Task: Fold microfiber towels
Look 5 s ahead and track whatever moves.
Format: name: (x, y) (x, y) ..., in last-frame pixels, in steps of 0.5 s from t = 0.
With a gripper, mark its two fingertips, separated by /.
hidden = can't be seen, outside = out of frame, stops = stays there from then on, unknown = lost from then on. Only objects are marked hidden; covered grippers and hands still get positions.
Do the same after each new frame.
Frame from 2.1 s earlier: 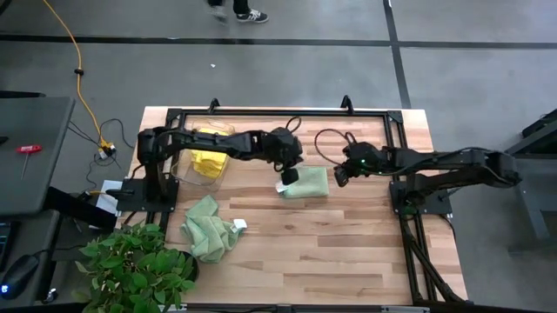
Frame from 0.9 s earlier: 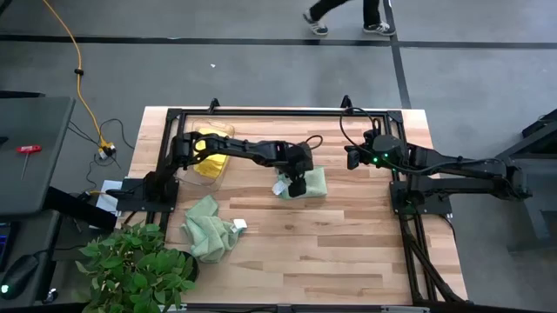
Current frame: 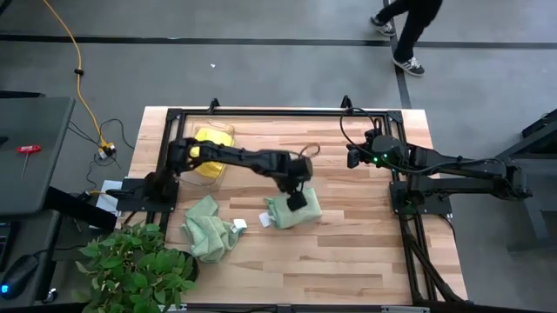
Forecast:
folded green microfiber towel: (293, 208) (294, 209) (294, 209) (294, 209) (293, 215) (285, 209) (267, 171) (248, 134) (213, 133) (210, 147) (215, 149)
robot's left gripper: (295, 190)/(300, 201) (299, 174)/(302, 186) (289, 169)/(291, 181) (292, 189)/(293, 199) (293, 197)/(293, 208) (291, 211)/(291, 219) (297, 200)/(297, 201) (258, 134)/(258, 134) (210, 125)/(210, 125) (214, 142)/(214, 142) (209, 144)/(209, 144)

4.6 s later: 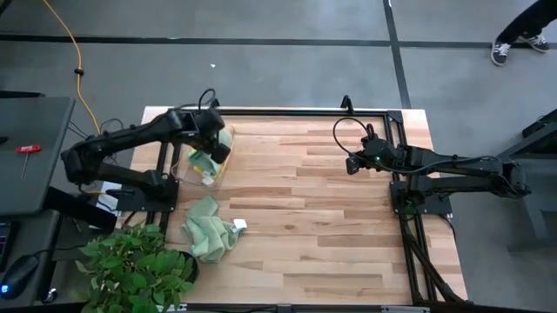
folded green microfiber towel: (211, 150) (216, 148) (222, 146) (223, 147) (224, 149) (217, 148) (211, 147) stops
robot's left gripper: (214, 145)/(214, 145) (216, 145)/(216, 145) (223, 141)/(223, 141) (234, 143)/(234, 143) (223, 146)/(223, 146) (213, 142)/(213, 142) (209, 142)/(209, 142) (208, 144)/(210, 145) (205, 141)/(209, 144) (210, 130)/(217, 137) (208, 142)/(209, 142)

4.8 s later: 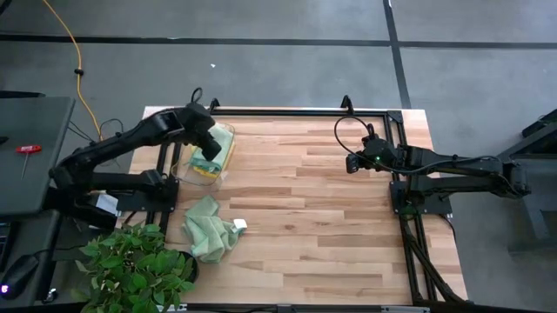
robot's left gripper: (210, 135)/(213, 138) (210, 148)/(210, 148) (207, 154)/(207, 154) (212, 137)/(212, 137) (229, 144)/(231, 147) (245, 208)/(247, 218) (240, 226)/(242, 237) (231, 224)/(234, 234) (261, 222)/(261, 223) (283, 185)/(283, 185) (244, 225)/(245, 235)

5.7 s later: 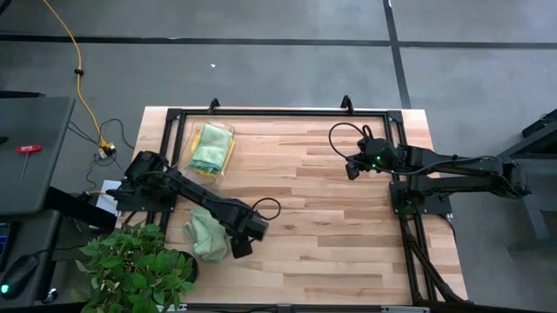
green microfiber towel with white tag: (213, 230) (250, 220) (304, 190) (306, 195) (306, 195) (306, 195) (306, 195) (306, 194) (305, 194) (304, 191) (304, 178)
robot's left gripper: (236, 230)/(239, 239) (282, 206)/(282, 206) (301, 180)/(301, 180) (289, 187)/(289, 187) (283, 193)/(283, 193) (286, 194)/(286, 194) (287, 194)/(287, 194) (290, 193)/(290, 193) (294, 193)/(294, 193) (290, 168)/(290, 168) (289, 133)/(289, 133)
robot's right gripper: (346, 159)/(346, 158) (345, 159)/(346, 159) (345, 161)/(345, 161) (340, 161)/(341, 161) (338, 164)/(343, 161) (334, 172)/(340, 168) (333, 165)/(339, 162) (333, 166)/(340, 164) (337, 166)/(338, 166) (334, 154)/(334, 154) (340, 129)/(340, 129)

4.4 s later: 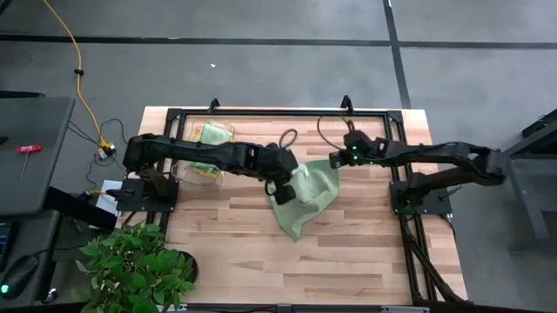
green microfiber towel with white tag: (305, 194) (304, 181) (303, 168) (303, 181) (294, 192) stops
robot's left gripper: (292, 176)/(292, 176) (285, 140)/(285, 140) (295, 132)/(295, 132) (282, 180)/(282, 180) (279, 224)/(279, 226) (272, 216)/(273, 226) (267, 200)/(273, 210) (253, 215)/(262, 221) (262, 209)/(271, 213) (263, 222)/(271, 226) (260, 226)/(267, 231)
robot's right gripper: (334, 158)/(334, 158) (340, 136)/(340, 136) (336, 125)/(336, 125) (323, 170)/(323, 170) (322, 200)/(322, 200) stops

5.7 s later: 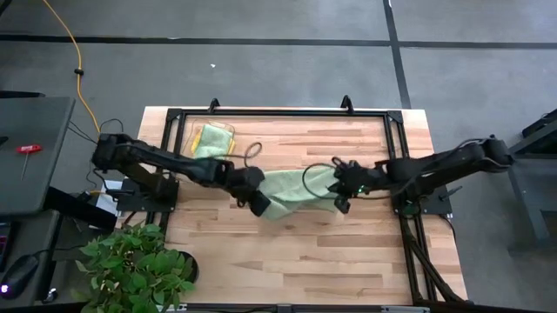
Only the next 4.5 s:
green microfiber towel with white tag: (297, 190) (298, 147) (300, 104) (300, 103) (300, 150) (298, 168) (295, 178) (292, 189) (291, 183) (290, 183)
robot's left gripper: (266, 203)/(266, 203) (264, 161)/(264, 161) (251, 70)/(251, 70) (250, 96)/(250, 96) (257, 172)/(257, 172) (248, 226)/(248, 226) (244, 235)/(244, 235) (252, 193)/(252, 193) (245, 180)/(245, 180) (243, 170)/(243, 170)
robot's right gripper: (328, 189)/(328, 189) (340, 146)/(340, 146) (363, 75)/(363, 75) (357, 106)/(357, 106) (357, 170)/(357, 170) (348, 214)/(348, 214) (347, 234)/(347, 234) (342, 184)/(342, 184) (341, 167)/(341, 167) (336, 166)/(336, 166)

